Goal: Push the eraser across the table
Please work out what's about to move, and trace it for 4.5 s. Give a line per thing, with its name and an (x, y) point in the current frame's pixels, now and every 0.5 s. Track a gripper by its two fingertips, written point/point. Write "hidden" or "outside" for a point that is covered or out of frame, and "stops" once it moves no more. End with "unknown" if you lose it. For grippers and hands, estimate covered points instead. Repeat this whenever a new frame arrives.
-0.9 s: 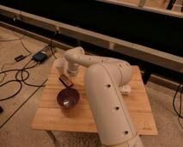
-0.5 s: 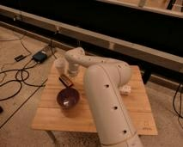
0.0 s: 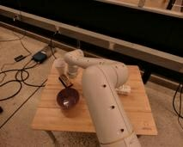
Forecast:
black and orange eraser: (66, 81) (63, 82) (57, 85) (52, 87) (46, 90) (39, 100) hidden hidden hidden hidden
robot's right gripper: (70, 85)/(71, 84) (67, 87)/(67, 86) (60, 91)/(61, 90) (55, 96)/(55, 95) (46, 101)/(47, 100) (40, 103)/(41, 102) (38, 103)/(39, 102) (36, 103)/(37, 102) (38, 102)/(38, 101) (40, 102)/(40, 100)

